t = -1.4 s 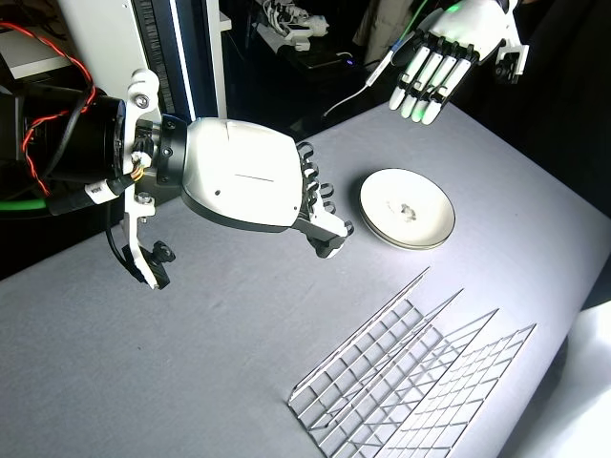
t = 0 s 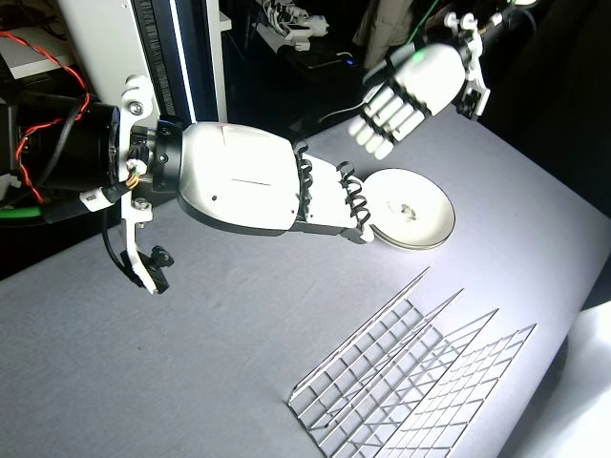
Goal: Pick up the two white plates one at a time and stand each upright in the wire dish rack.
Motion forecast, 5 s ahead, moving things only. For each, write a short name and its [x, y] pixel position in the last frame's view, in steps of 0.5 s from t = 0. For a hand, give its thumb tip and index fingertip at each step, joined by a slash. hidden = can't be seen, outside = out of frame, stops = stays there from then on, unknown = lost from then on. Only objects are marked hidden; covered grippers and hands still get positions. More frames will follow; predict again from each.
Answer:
left robot hand: [272, 205]/[355, 212] [268, 203]/[354, 204] [265, 200]/[352, 196] [263, 200]/[356, 186] [265, 202]/[368, 175] [282, 210]/[376, 185] [298, 218]/[384, 196] [316, 223]/[394, 205] [333, 245]/[398, 213] [356, 251]/[402, 218] [369, 240]/[402, 215]
right robot hand: [367, 84]/[352, 133] [382, 105]/[373, 157] [397, 127]/[394, 181] [406, 137]/[406, 194] [407, 133]/[406, 190] [398, 138]/[399, 193] [389, 144]/[393, 196] [380, 151]/[385, 200] stops

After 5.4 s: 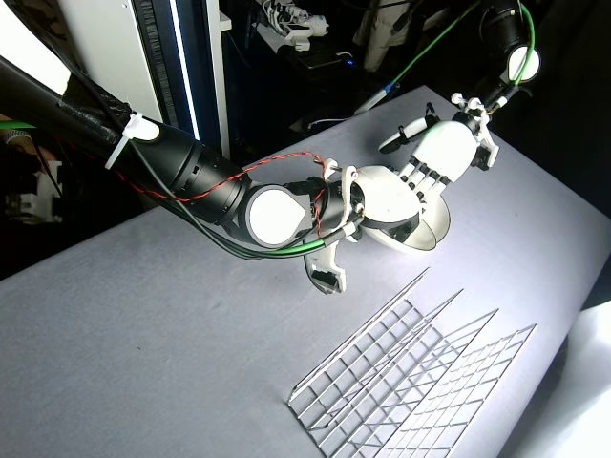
white plate with dark rim: [395, 212] [395, 212] [397, 208] [412, 199] [427, 191] [444, 190] [458, 216] [462, 253] [460, 290] [459, 327] [444, 357]
left robot hand: [377, 229]/[401, 212] [379, 227]/[401, 211] [384, 218]/[409, 202] [399, 200]/[428, 188] [414, 183]/[448, 174] [430, 175]/[469, 168] [445, 193]/[489, 188] [446, 226]/[494, 229] [439, 261]/[489, 273] [432, 296]/[484, 316] [413, 323]/[465, 351]
right robot hand: [381, 151]/[390, 198] [401, 132]/[414, 189] [419, 109]/[443, 162] [426, 104]/[452, 166] [433, 100]/[460, 170] [439, 99]/[466, 170] [434, 102]/[461, 167] [423, 108]/[448, 170] [413, 117]/[434, 177] [403, 125]/[420, 184] [397, 132]/[413, 189]

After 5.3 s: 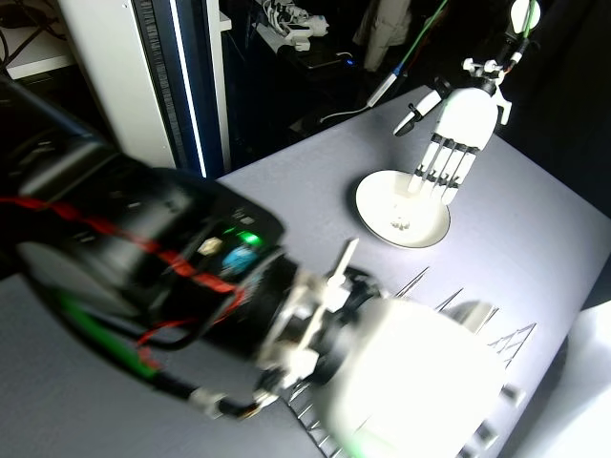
white plate with dark rim: [430, 372] [400, 387] [399, 386] [404, 387] stops
white plate with dark rim: [403, 209] [403, 209] [403, 209] [403, 209] [403, 209] [403, 209] [417, 205] stops
left robot hand: [396, 336]/[449, 367] [370, 348]/[420, 384] [370, 344]/[420, 380] [380, 328]/[440, 374] [396, 297]/[487, 332] [420, 260]/[551, 266] [392, 225]/[506, 167] [381, 219]/[463, 156] [378, 222]/[439, 172] [377, 226]/[424, 188] [389, 231]/[430, 198]

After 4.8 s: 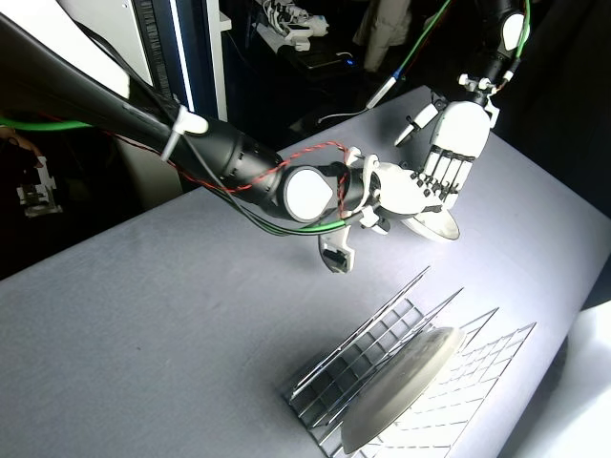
white plate with dark rim: [420, 204] [420, 204] [419, 202] [418, 202] [417, 202] [421, 195] [427, 181] [441, 179] [459, 183] [460, 217] [447, 257]
left robot hand: [387, 232]/[429, 198] [392, 230]/[432, 198] [400, 214]/[427, 196] [400, 212]/[426, 195] [401, 210]/[427, 194] [406, 192]/[439, 181] [411, 173]/[448, 165] [424, 162]/[467, 158] [441, 161]/[488, 162] [441, 190]/[492, 195] [427, 226]/[474, 237]
right robot hand: [396, 145]/[417, 198] [396, 145]/[417, 198] [396, 145]/[417, 198] [403, 143]/[428, 196] [434, 133]/[468, 189] [439, 127]/[477, 181] [440, 126]/[475, 182] [439, 127]/[468, 183] [436, 127]/[467, 183] [432, 128]/[464, 183] [431, 128]/[462, 184]

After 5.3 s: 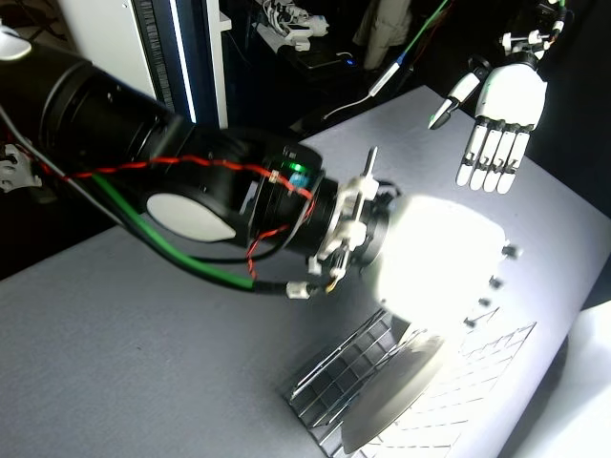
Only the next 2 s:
white plate with dark rim: [403, 389] [393, 393] [392, 397] stops
white plate with dark rim: [437, 281] [425, 295] [421, 303] stops
left robot hand: [416, 248]/[460, 263] [401, 262]/[447, 277] [390, 259]/[454, 276] [394, 246]/[487, 249] [411, 205]/[527, 188]
right robot hand: [431, 128]/[461, 184] [428, 129]/[458, 184] [426, 129]/[455, 185] [420, 130]/[445, 186] [415, 119]/[440, 175]

